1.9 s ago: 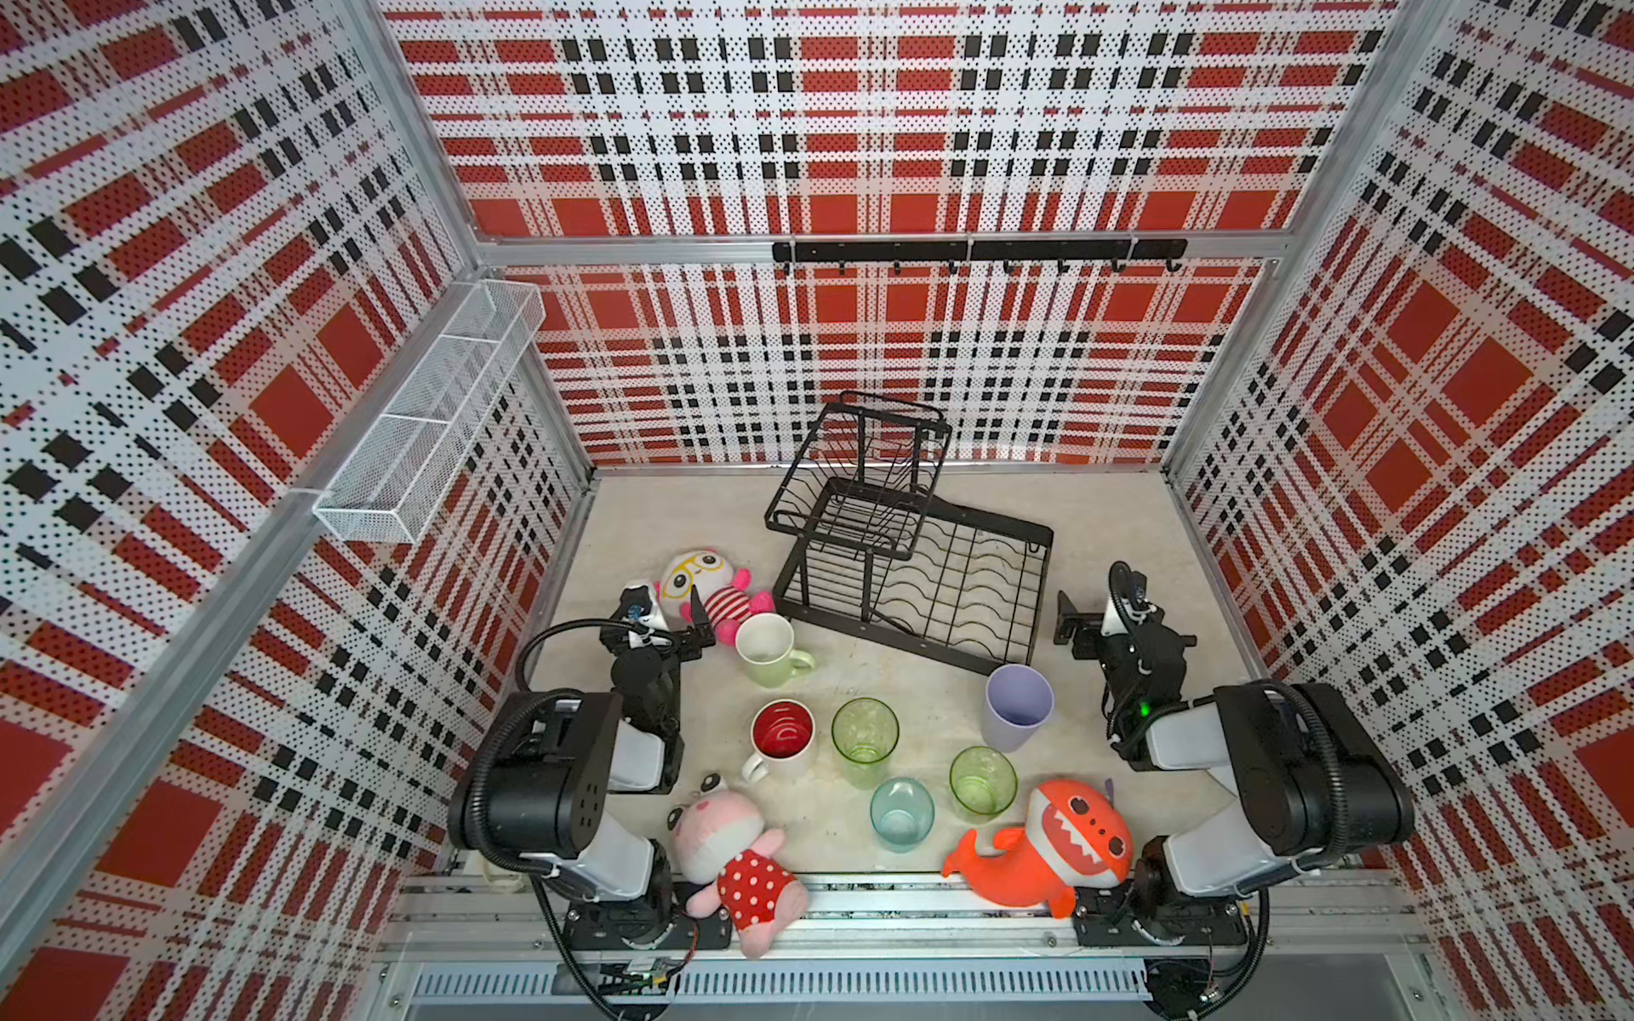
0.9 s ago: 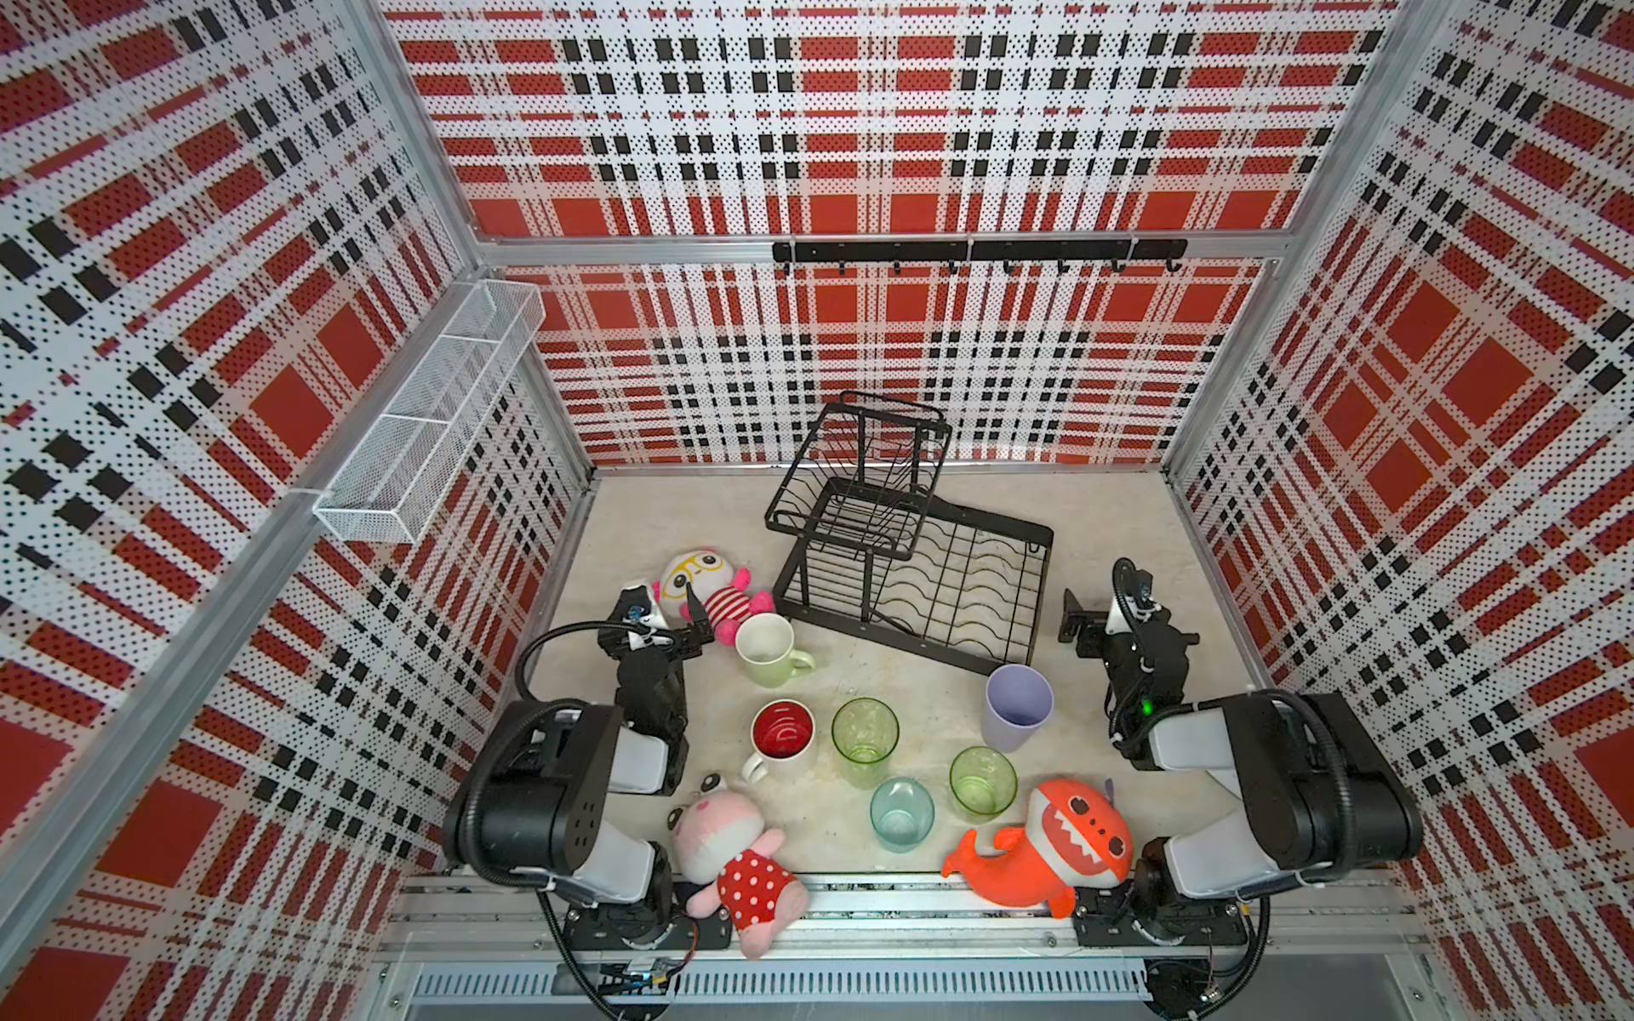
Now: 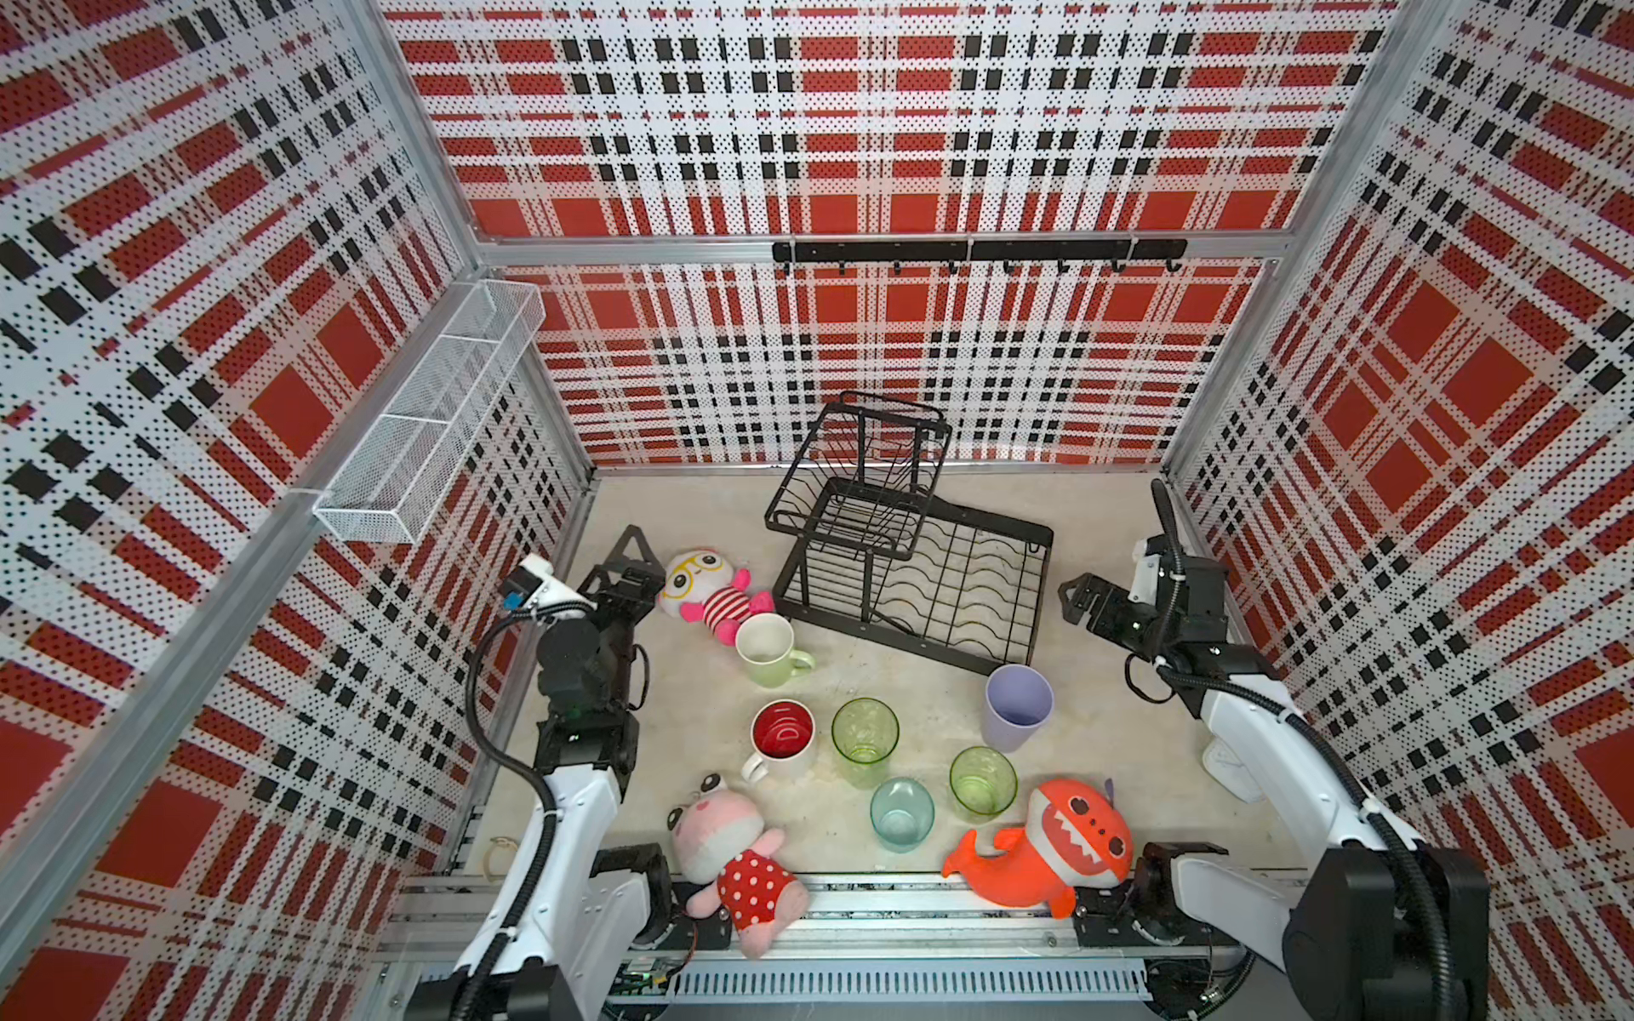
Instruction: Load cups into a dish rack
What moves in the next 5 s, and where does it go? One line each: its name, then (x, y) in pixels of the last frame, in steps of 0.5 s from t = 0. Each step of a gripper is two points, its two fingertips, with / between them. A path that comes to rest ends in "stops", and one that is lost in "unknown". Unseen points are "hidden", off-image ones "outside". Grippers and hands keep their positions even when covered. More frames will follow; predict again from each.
lilac plastic cup: (1016, 707) (1016, 707) (1016, 707) (1016, 707) (1016, 707) (1016, 707) (1016, 707) (1019, 704) (1034, 667) (1032, 583) (1030, 564)
robot's left gripper: (606, 563)/(641, 527) (714, 533)/(777, 522) (875, 522)/(946, 564) (1013, 629)/(1064, 694) (975, 620)/(1030, 658) (983, 645)/(1029, 679) (990, 665)/(1015, 684) (996, 674)/(1004, 680) (1008, 649)/(1012, 652) (1000, 554)/(1004, 557) (982, 544)/(987, 547)
robot's right gripper: (1062, 590)/(1115, 615) (1033, 622)/(1093, 646) (1031, 606)/(1099, 624) (1096, 579)/(1157, 618) (1098, 580)/(1159, 619) (1098, 585)/(1160, 625) (1098, 588)/(1158, 627) (1096, 587)/(1156, 627) (1091, 582)/(1149, 624) (1083, 545)/(1125, 596) (1070, 513)/(1082, 565)

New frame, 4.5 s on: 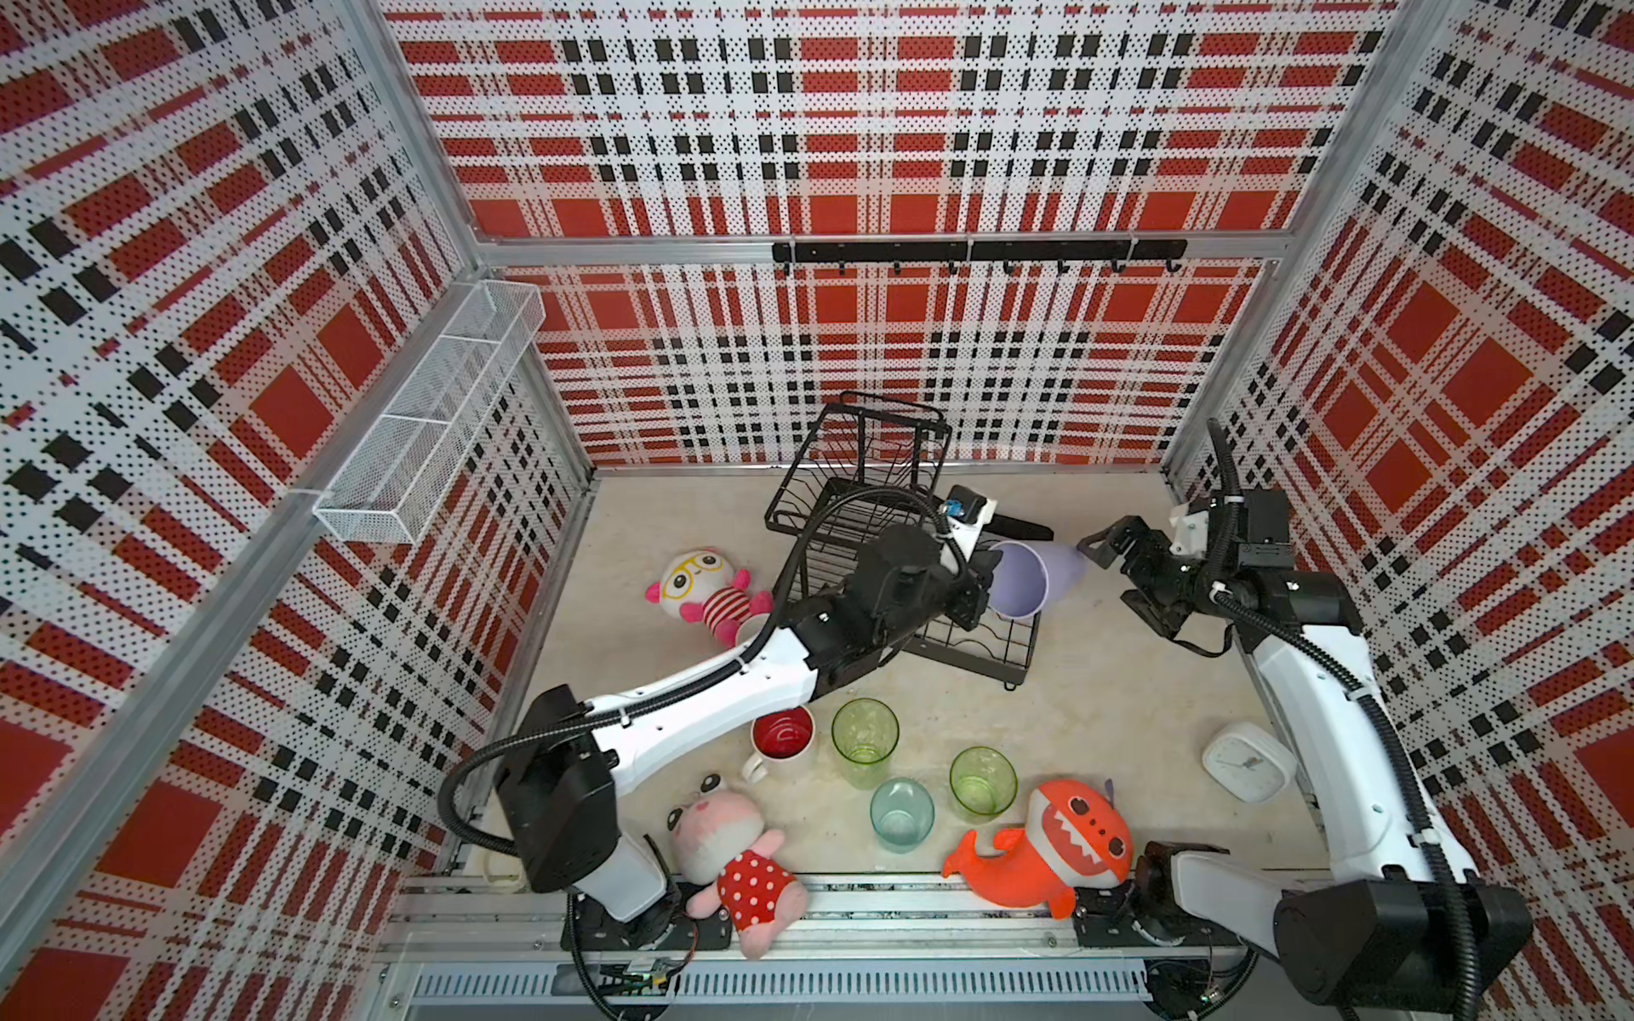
lilac plastic cup: (1031, 577) (1030, 563) (1037, 562) (1028, 561) (1023, 568) (1018, 575) (1012, 579) (1002, 590) (995, 603) stops
robot's left gripper: (996, 555)/(1000, 558) (983, 543)/(987, 546) (999, 545)/(1003, 548) (998, 536)/(1002, 539) (978, 544)/(980, 548) (972, 541)/(974, 545) (975, 549)/(977, 553) (967, 558)/(969, 563) (958, 567)/(960, 572) stops
robot's right gripper: (1084, 543)/(1125, 595) (1070, 512)/(1081, 563) (1046, 519)/(1050, 567) (1042, 513)/(1044, 553) (1043, 540)/(1039, 558) (1033, 559)/(1024, 566) (1020, 566)/(1014, 573) (1007, 584)/(1006, 589) (999, 611)/(999, 606) (1007, 601)/(1001, 592) (1008, 601)/(998, 595)

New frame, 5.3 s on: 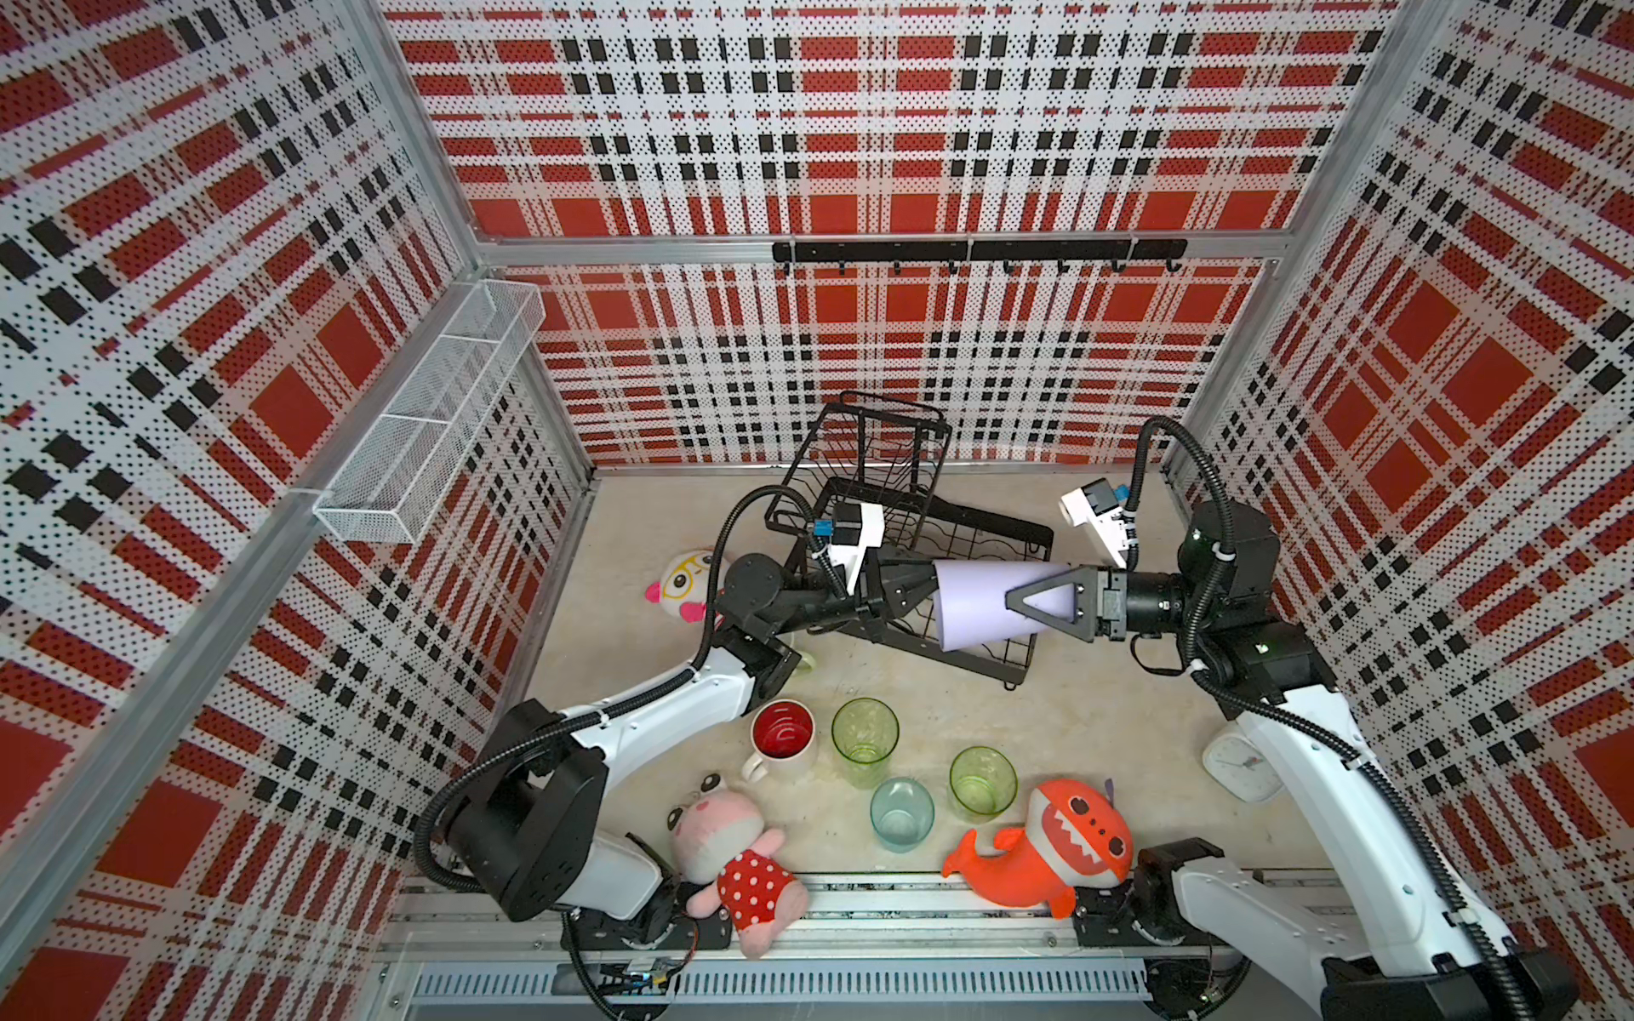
lilac plastic cup: (998, 602) (998, 602) (1008, 587) (1022, 572) (1019, 568) (1018, 553) (1020, 542) stops
robot's left gripper: (955, 566)/(957, 570) (953, 555)/(957, 567) (933, 523)/(953, 563) (900, 511)/(925, 547) (858, 498)/(892, 530) (833, 499)/(871, 531) (822, 504)/(863, 535) (820, 506)/(862, 537) (822, 509)/(864, 540) (818, 511)/(861, 543) (793, 510)/(847, 538)
robot's right gripper: (1007, 601)/(998, 595) (1004, 600)/(999, 596) (1008, 587)/(1009, 587) (1029, 565)/(1037, 575) (1020, 558)/(1046, 576) (1012, 542)/(1051, 555) (1008, 525)/(1052, 529) (1013, 534)/(1058, 535) (1007, 528)/(1063, 527) (1007, 529)/(1068, 527) (1027, 486)/(1094, 490)

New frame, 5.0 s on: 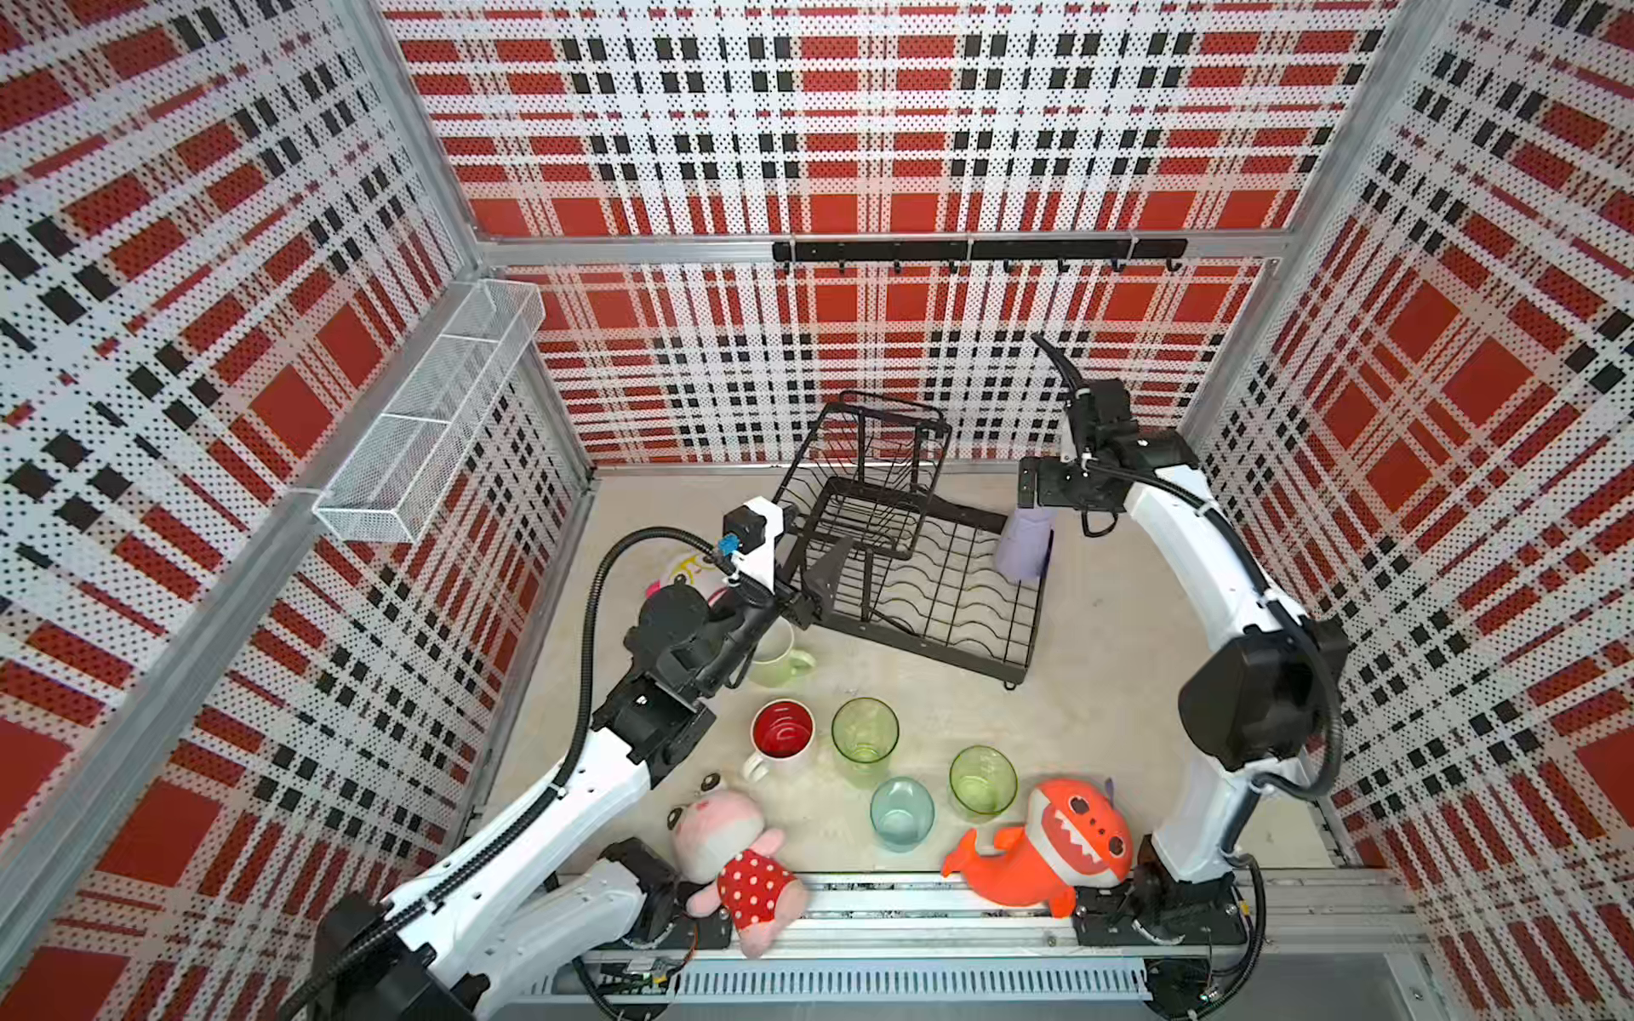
tall translucent green cup: (866, 740) (866, 740) (866, 740) (866, 740) (866, 740) (866, 740) (866, 740) (868, 737) (883, 698) (911, 621) (942, 586)
robot's left gripper: (797, 510)/(849, 540) (735, 520)/(797, 530) (750, 558)/(810, 571) (852, 636)/(893, 668) (848, 659)/(894, 680) (836, 703)/(876, 718) (827, 709)/(858, 721) (842, 720)/(854, 725) (849, 700)/(853, 701) (886, 596)/(890, 597) (892, 570)/(895, 572)
robot's right gripper: (1026, 488)/(1092, 492) (1049, 494)/(1118, 495) (1038, 538)/(1102, 537) (1028, 575)/(1089, 572) (1037, 572)/(1100, 569) (1041, 566)/(1105, 566) (1044, 566)/(1108, 567) (1046, 562)/(1111, 563) (1045, 565)/(1109, 568) (1037, 557)/(1097, 559) (1017, 526)/(1046, 528)

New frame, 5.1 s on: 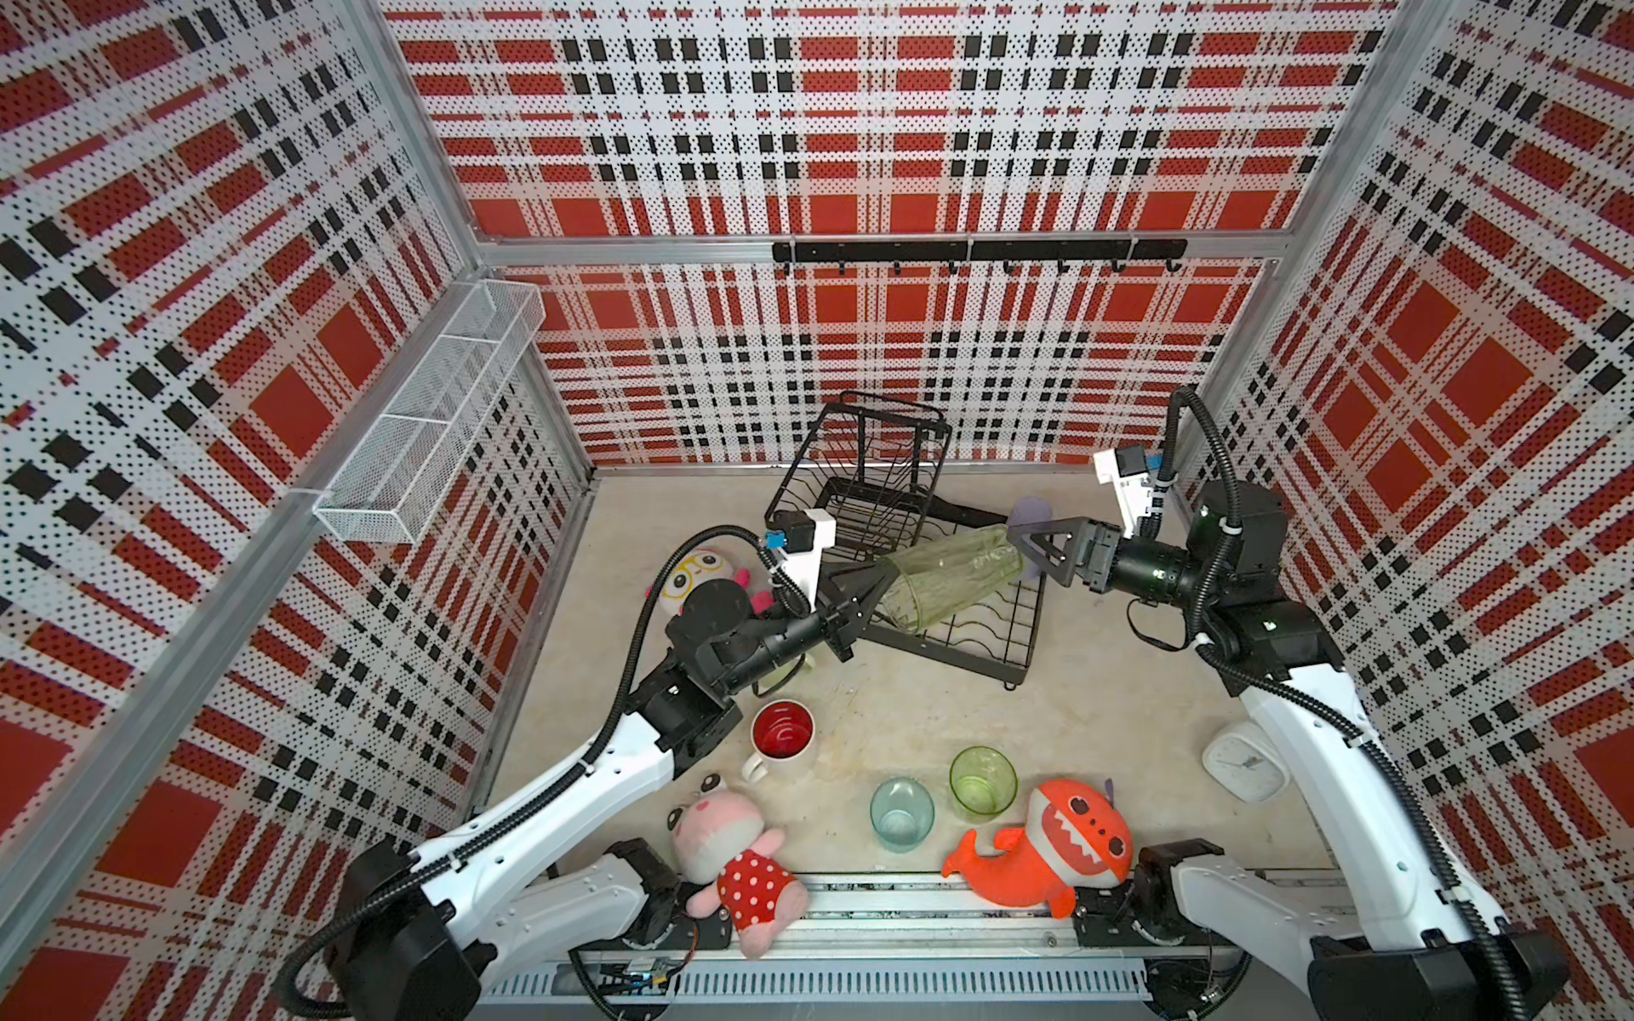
tall translucent green cup: (950, 577) (954, 588) (968, 610) (972, 636) (969, 655) stops
robot's left gripper: (895, 567)/(898, 570) (903, 572)/(906, 576) (923, 589)/(926, 594) (924, 606)/(925, 611) (914, 623)/(916, 628) (929, 625)/(930, 629) (927, 623)/(929, 628) (923, 620)/(924, 624) (919, 617)/(920, 622) (929, 631)/(930, 636) (921, 619)/(922, 623)
robot's right gripper: (1011, 533)/(1033, 535) (997, 566)/(999, 567) (986, 602)/(984, 602) (983, 638)/(977, 628) (986, 651)/(974, 638) stops

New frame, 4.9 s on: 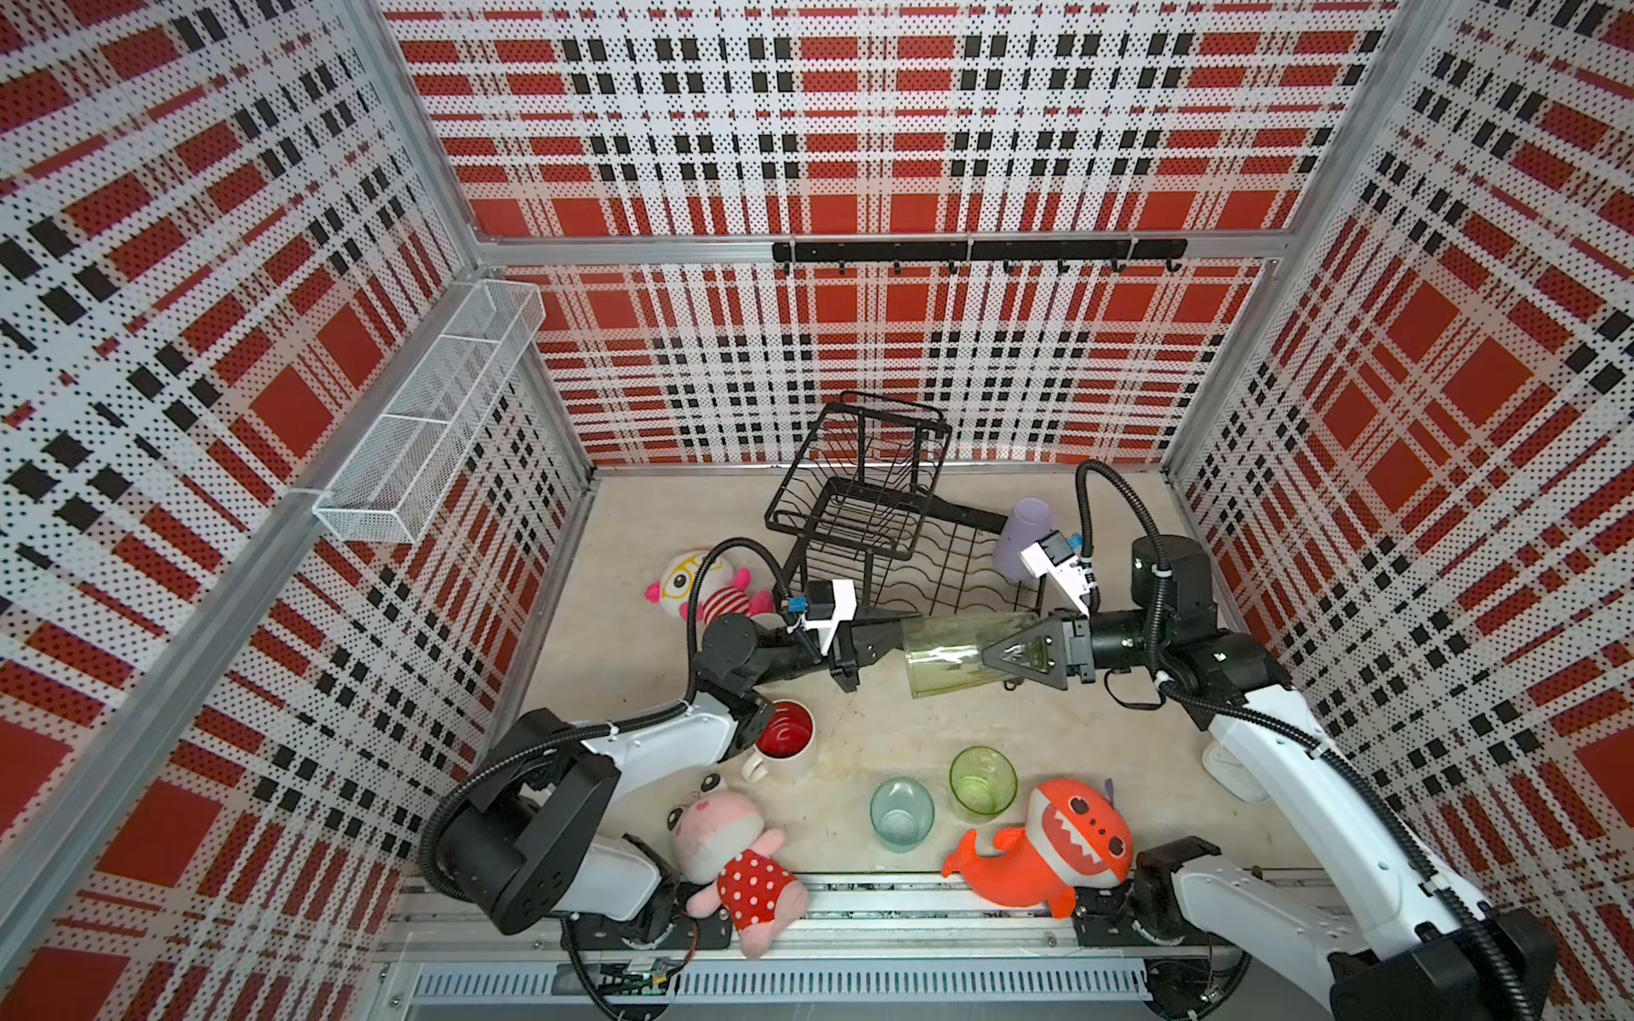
tall translucent green cup: (975, 653) (975, 653) (982, 636) (991, 615) (996, 592) (988, 579) (983, 569) (1002, 577) (1019, 587) stops
robot's left gripper: (921, 619)/(922, 624) (923, 621)/(924, 626) (917, 598)/(926, 632) (888, 574)/(912, 627) (864, 568)/(897, 618) (859, 571)/(893, 619) (859, 573)/(893, 622) (866, 582)/(899, 633) stops
robot's right gripper: (984, 658)/(978, 646) (983, 657)/(978, 649) (977, 655)/(976, 647) (1001, 619)/(1003, 617) (1004, 594)/(1022, 596) (985, 578)/(1016, 581) (980, 565)/(1021, 563) (998, 569)/(1043, 562) stops

